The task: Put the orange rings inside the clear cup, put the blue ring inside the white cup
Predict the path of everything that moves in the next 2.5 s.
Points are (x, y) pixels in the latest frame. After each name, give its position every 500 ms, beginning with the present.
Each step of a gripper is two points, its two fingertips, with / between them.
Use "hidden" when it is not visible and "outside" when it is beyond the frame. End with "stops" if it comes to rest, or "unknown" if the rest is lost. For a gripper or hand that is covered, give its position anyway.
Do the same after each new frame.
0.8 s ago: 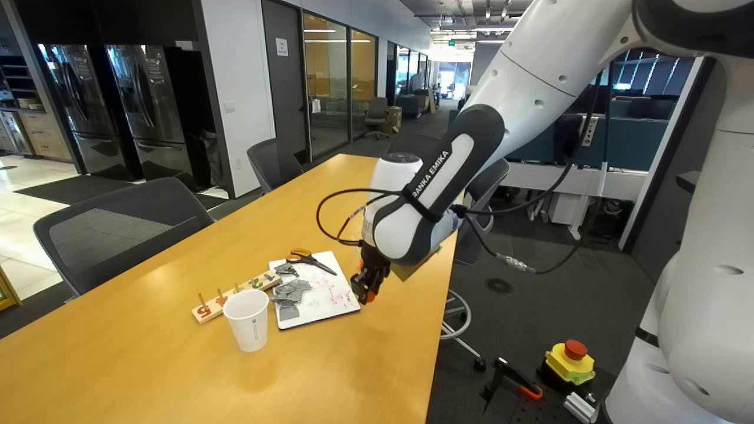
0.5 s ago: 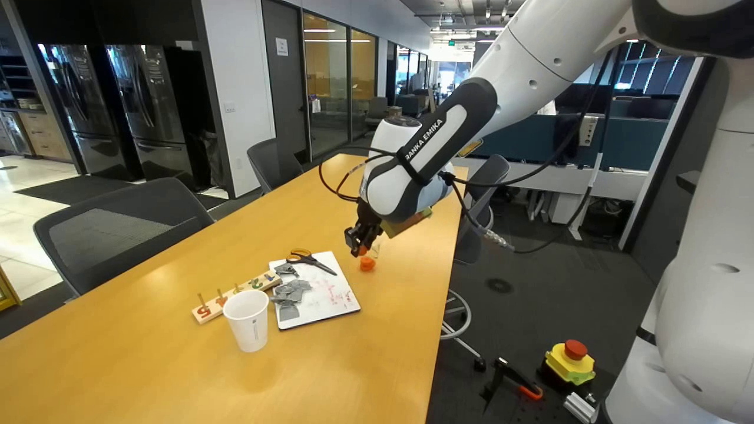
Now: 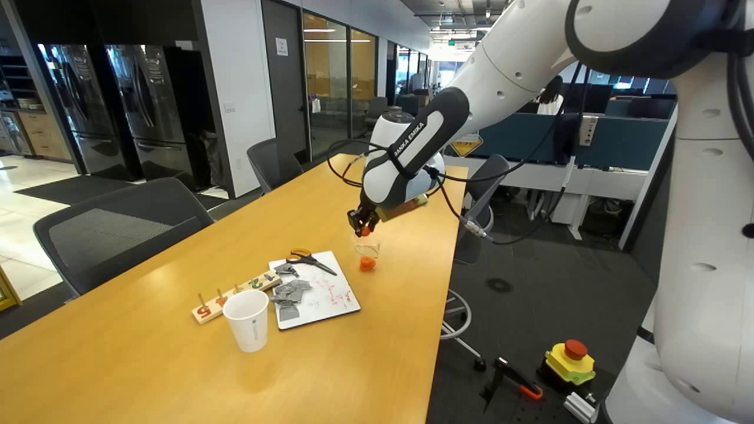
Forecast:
orange ring: (364, 232) (365, 236) (365, 249) (365, 258) stops
gripper: (369, 230)/(359, 235) (370, 235)/(360, 239) (375, 232)/(359, 239) (387, 222)/(363, 233) (416, 211)/(393, 225) (467, 211)/(453, 228)

